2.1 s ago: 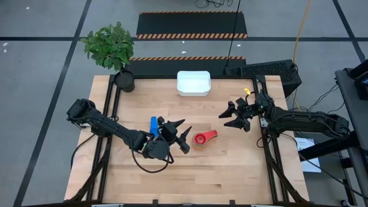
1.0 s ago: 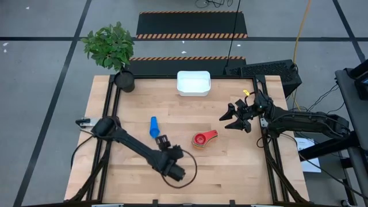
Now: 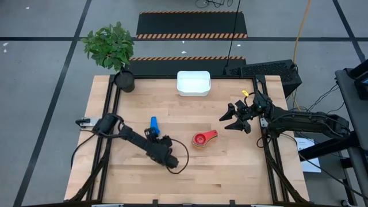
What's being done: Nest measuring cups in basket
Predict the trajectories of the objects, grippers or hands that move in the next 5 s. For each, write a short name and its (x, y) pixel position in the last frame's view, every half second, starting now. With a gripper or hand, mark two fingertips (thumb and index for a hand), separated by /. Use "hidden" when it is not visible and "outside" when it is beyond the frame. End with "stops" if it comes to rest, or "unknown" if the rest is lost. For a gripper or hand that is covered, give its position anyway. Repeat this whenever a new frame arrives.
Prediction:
blue measuring cup: (154, 128) (154, 128) (154, 128) (154, 128) (163, 129) (186, 138) (206, 153) (210, 156) (212, 159) (211, 160) (209, 156)
robot's left gripper: (152, 134)/(154, 140) (153, 128)/(157, 133) (157, 126)/(163, 130) (154, 133)/(160, 137) (158, 139)/(159, 140) (190, 150)/(190, 150) (202, 165)/(202, 165) (206, 167)/(206, 168) (206, 168)/(205, 169) (204, 169)/(204, 170) (205, 160)/(205, 163)
robot's right gripper: (224, 127)/(219, 120) (224, 127)/(219, 120) (224, 128)/(219, 121) (224, 128)/(219, 121) (224, 127)/(219, 120) (223, 131)/(218, 120) (227, 146)/(225, 134) (223, 158)/(220, 147) (218, 156)/(217, 148) (218, 155)/(217, 152) (218, 152)/(218, 152)

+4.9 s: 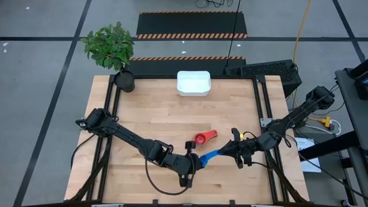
blue measuring cup: (209, 159) (212, 147) (210, 143) (208, 139) (206, 138) (205, 137) (204, 137) (204, 137) (203, 138) stops
robot's left gripper: (205, 164)/(205, 166) (193, 142)/(196, 151) (191, 143)/(194, 152) (191, 143)/(195, 153) stops
robot's right gripper: (218, 154)/(218, 154) (223, 144)/(223, 144) (224, 138)/(224, 138) (219, 135)/(219, 135) (214, 135)/(214, 135) (213, 134)/(213, 134) (213, 135)/(213, 133) (213, 135)/(212, 130) (211, 131)/(211, 125) (207, 136)/(206, 125) (213, 140)/(212, 128)

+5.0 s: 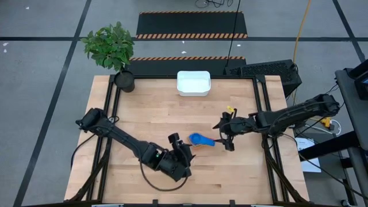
blue measuring cup: (201, 140) (202, 140) (202, 140) (202, 140) (202, 140) (202, 139) (202, 139) (201, 139) (201, 139) (201, 140) (200, 124)
nested red, green and orange measuring cups: (200, 141) (201, 141) (201, 141) (201, 141) (201, 141) (201, 140) (201, 140) (200, 140) (200, 140) (200, 141) (198, 125)
robot's left gripper: (192, 146)/(195, 155) (195, 135)/(198, 144) (196, 133)/(198, 142) (196, 134)/(198, 143) (196, 134)/(198, 143) (196, 135)/(198, 144) (196, 135)/(198, 144) (196, 135)/(198, 144) (196, 135)/(198, 144) (195, 139)/(197, 148) (189, 133)/(192, 143)
robot's right gripper: (213, 140)/(212, 128) (212, 145)/(212, 132) (210, 149)/(210, 136) (210, 148)/(210, 136) (210, 147)/(210, 138) (210, 146)/(210, 136) (210, 144)/(210, 138) (209, 145)/(208, 137) (208, 146)/(208, 138) (207, 144)/(207, 139) (208, 131)/(208, 126)

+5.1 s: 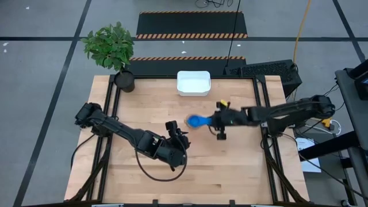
blue measuring cup: (200, 121) (196, 94) (193, 82) (193, 80) stops
nested red, green and orange measuring cups: (198, 122) (194, 95) (191, 84) stops
human hand: outside outside outside (223, 202)/(226, 195) (218, 196)/(221, 188) (217, 195)/(220, 188) (216, 194)/(219, 187) (216, 193)/(219, 186) (218, 197)/(222, 189) outside outside
robot's left gripper: (188, 132)/(191, 141) (182, 123)/(184, 131) (173, 116)/(177, 124) (169, 120)/(173, 128) (169, 121)/(173, 129) (169, 121)/(173, 129) (170, 121)/(174, 129) (170, 121)/(174, 129) (170, 121)/(174, 129) (171, 120)/(175, 129) (172, 119)/(177, 127)
robot's right gripper: (207, 125)/(207, 120) (204, 99)/(205, 94) (201, 85)/(201, 81) (200, 82)/(200, 78) (198, 81)/(198, 77) (198, 80)/(198, 76) (197, 83)/(197, 79) (197, 83)/(197, 78) (197, 81)/(199, 74) (196, 87)/(198, 78) (202, 111)/(202, 107)

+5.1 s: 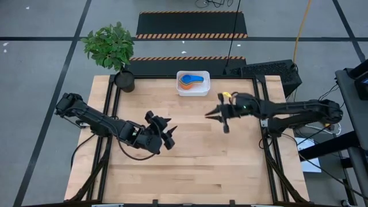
robot's left gripper: (171, 119)/(177, 126) (170, 123)/(175, 130) (173, 127)/(177, 135) (171, 127)/(173, 136) (158, 126)/(158, 129) (152, 127)/(152, 127) (151, 128)/(151, 128) (149, 127)/(149, 127) stops
robot's right gripper: (204, 116)/(204, 114) (214, 131)/(214, 131) (222, 134)/(222, 133) (224, 132)/(224, 132) (224, 132)/(224, 132) (225, 130)/(225, 130) (227, 129)/(227, 129) (230, 127)/(230, 127) (230, 126)/(230, 126) stops

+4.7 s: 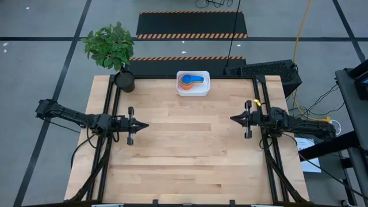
robot's left gripper: (149, 126)/(149, 126) (149, 126)/(149, 126) (148, 125)/(148, 125) (145, 124)/(145, 124) (145, 120)/(145, 120) stops

